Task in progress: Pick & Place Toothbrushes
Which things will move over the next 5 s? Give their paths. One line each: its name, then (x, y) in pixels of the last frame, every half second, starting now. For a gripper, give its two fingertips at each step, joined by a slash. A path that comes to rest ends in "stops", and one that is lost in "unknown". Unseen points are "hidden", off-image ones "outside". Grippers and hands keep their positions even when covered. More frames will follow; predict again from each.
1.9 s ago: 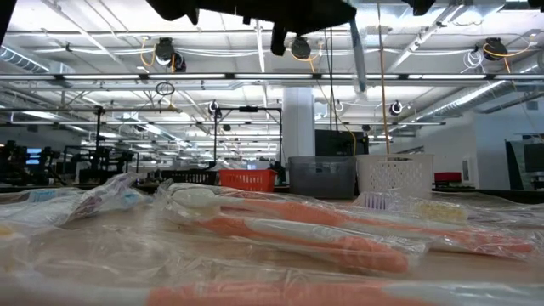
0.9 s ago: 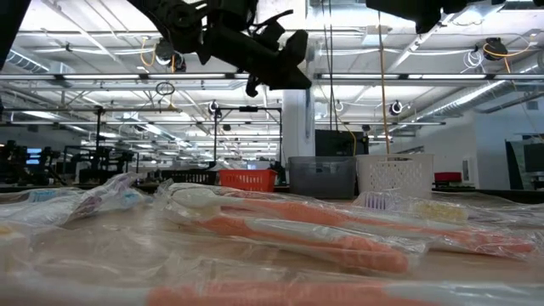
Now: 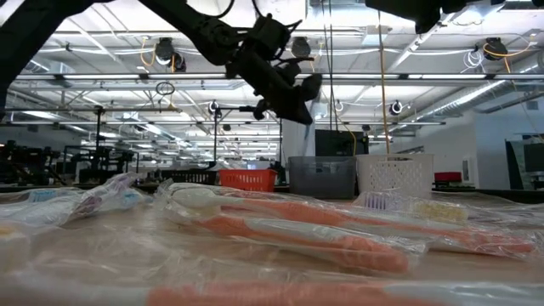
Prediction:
wrapped blue toothbrush: (309, 117) (309, 134) (311, 148) (313, 163) (314, 177) stops
wrapped orange and white toothbrush: (350, 219) (350, 219) (350, 219) (350, 219) (350, 219) (350, 219) (350, 219) (350, 219) (347, 221) (357, 199) (331, 90)
robot's left gripper: (312, 122)/(312, 122) (309, 137)/(309, 137) (308, 139)/(312, 137) (305, 140)/(315, 136) (277, 130)/(286, 127) (251, 107)/(258, 106) (172, 124)/(176, 121) (209, 155)/(202, 155) (207, 196)/(196, 204) (212, 189)/(211, 190) (238, 105)/(238, 105)
robot's right gripper: outside/(365, 3) outside/(365, 5) outside/(365, 6) outside/(366, 6) outside/(366, 7) (372, 4)/(368, 17) (373, 6)/(369, 21) stops

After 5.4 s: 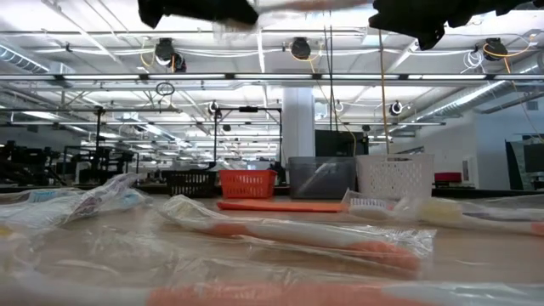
wrapped orange and white toothbrush: (310, 3) (279, 1) (293, 2) (305, 6) (316, 10) (338, 41) (359, 71) (381, 102) (380, 125) (376, 144) (372, 158)
robot's left gripper: (255, 19)/(255, 19) outside outside outside (306, 10)/outside (294, 35)/(316, 17) (296, 36)/(319, 14) (297, 39)/(320, 18) (301, 51)/(323, 33) (303, 55)/(325, 36) (301, 59)/(322, 41)
robot's right gripper: (373, 9)/(369, 23) outside outside outside outside (369, 7)/(369, 9) (379, 59)/(379, 60) (381, 94)/(382, 95) (383, 127)/(384, 128) (371, 145)/(372, 146) (368, 144)/(370, 147)

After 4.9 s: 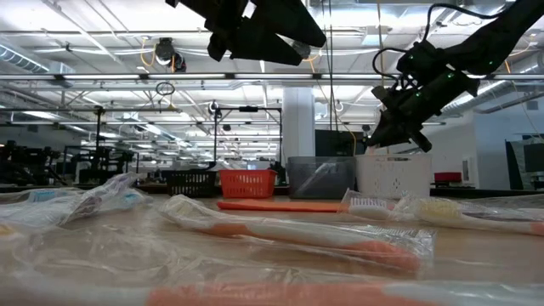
robot's left gripper: (301, 59)/(322, 41) (301, 59)/(322, 41) (301, 61)/(322, 43) (300, 64)/(321, 48) (294, 73)/(313, 61) stops
robot's right gripper: (368, 144)/(370, 146) (367, 143)/(376, 150) (377, 123)/(388, 129) (374, 98)/(382, 105) (368, 87)/(370, 100) (418, 90)/(412, 112) (497, 91)/(475, 126) outside/(524, 195) outside/(521, 218) outside/(532, 229) (539, 260)/(525, 264)

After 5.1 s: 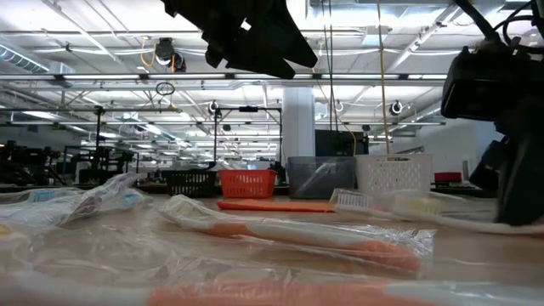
wrapped orange toothbrush with yellow bristles: (481, 221) (474, 196) (435, 104) (395, 32) (373, 15) (373, 10) (376, 12) (370, 24) (352, 36) (336, 30) (320, 23)
robot's left gripper: (294, 74)/(314, 62) (295, 73)/(314, 61) (304, 58)/(326, 40) (326, 23)/outside (337, 2)/outside outside outside outside (340, 21)/(340, 21) (296, 20)/(296, 20) (301, 25)/(301, 25)
robot's right gripper: (532, 255)/(529, 256) (493, 197)/(492, 197) (410, 77)/(410, 77) outside outside outside outside outside outside (336, 7)/(336, 31) (328, 32)/(331, 50)

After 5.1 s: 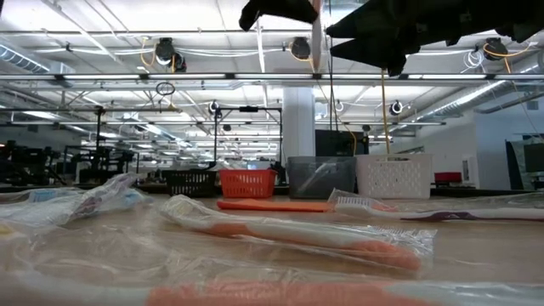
wrapped orange toothbrush with yellow bristles: (317, 22) (332, 27) (334, 31) (335, 34) (353, 58) (367, 91) (381, 119) (393, 140) hidden hidden hidden
robot's left gripper: (311, 21)/(311, 21) (329, 23)/(329, 23) (330, 25)/(330, 25) (316, 42)/(320, 36) (302, 50)/(313, 33) (303, 27)/(311, 4) (302, 20)/outside stops
robot's right gripper: (326, 34)/(330, 52) (321, 41)/(326, 56) (322, 47)/(322, 49) (324, 51)/(325, 52) (346, 78)/(347, 79) (364, 112)/(365, 113) (385, 139)/(387, 139) (404, 153)/(405, 153) (403, 154)/(410, 155) (377, 140)/(382, 144) (375, 123)/(375, 131)

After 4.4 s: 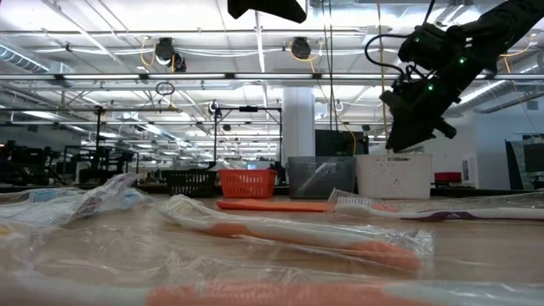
wrapped purple and white toothbrush: (448, 212) (448, 212) (448, 212) (448, 212) (448, 212) (448, 212) (449, 212) (447, 199) (428, 129) (409, 60) (398, 19)
robot's left gripper: (302, 19)/outside (302, 20)/outside (301, 21)/outside (301, 20)/outside (299, 23)/(308, 1) (299, 23)/(307, 1) (299, 23)/(307, 1) (299, 23)/(307, 1) (299, 23)/(307, 1) (308, 14)/outside outside
robot's right gripper: (388, 148)/(394, 150) (366, 121)/(368, 128) (445, 136)/(438, 148) (482, 142)/(470, 153) (471, 184)/(458, 187) (468, 197)/(455, 197) (460, 194)/(448, 194) (484, 221)/(470, 220) (472, 219)/(470, 219) (399, 97)/(399, 98) outside

